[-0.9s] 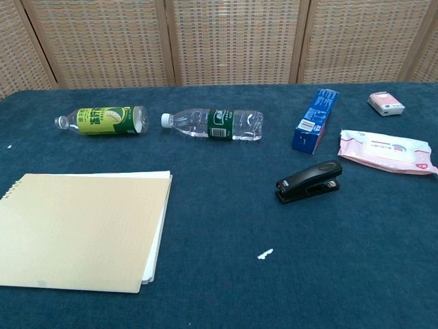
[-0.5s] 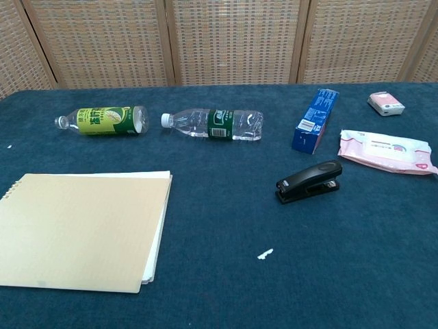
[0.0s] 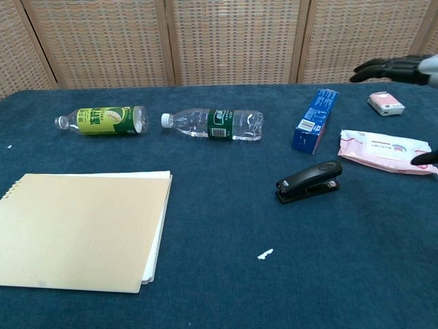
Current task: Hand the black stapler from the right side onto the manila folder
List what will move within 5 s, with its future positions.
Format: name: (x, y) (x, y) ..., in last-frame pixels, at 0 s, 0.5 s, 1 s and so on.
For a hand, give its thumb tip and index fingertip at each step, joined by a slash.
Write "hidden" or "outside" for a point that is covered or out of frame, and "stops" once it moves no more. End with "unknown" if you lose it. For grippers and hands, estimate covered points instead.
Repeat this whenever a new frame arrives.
black stapler: (309, 182) (309, 182) (309, 182) (309, 181) (271, 177) (217, 210) (194, 238) (198, 242) (202, 241) stops
right robot hand: (411, 162)/(350, 80) (322, 190)/(269, 143) (317, 206)/(282, 180) (310, 197)/(288, 183) (268, 196)/(248, 188) (220, 226)/(198, 226) (200, 252)/(176, 255) (220, 252)/(163, 261) (248, 230)/(158, 242) (327, 136)/(231, 108) outside

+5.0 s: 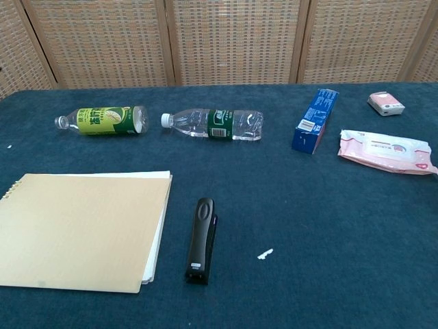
black stapler: (202, 241) (202, 241) (202, 241) (202, 241) (202, 241) (202, 241) (205, 241) (193, 233) (148, 190) (77, 194) (64, 204)
left robot hand: outside (53, 195)/(116, 110) (107, 220)/(192, 174) (144, 249)/(241, 239) (172, 249)/(246, 248) (190, 260)/(247, 259) (196, 263)/(240, 265) (195, 254)/(226, 256) (157, 212)/(182, 210) (85, 215)/(111, 207) (51, 231)/(119, 196)

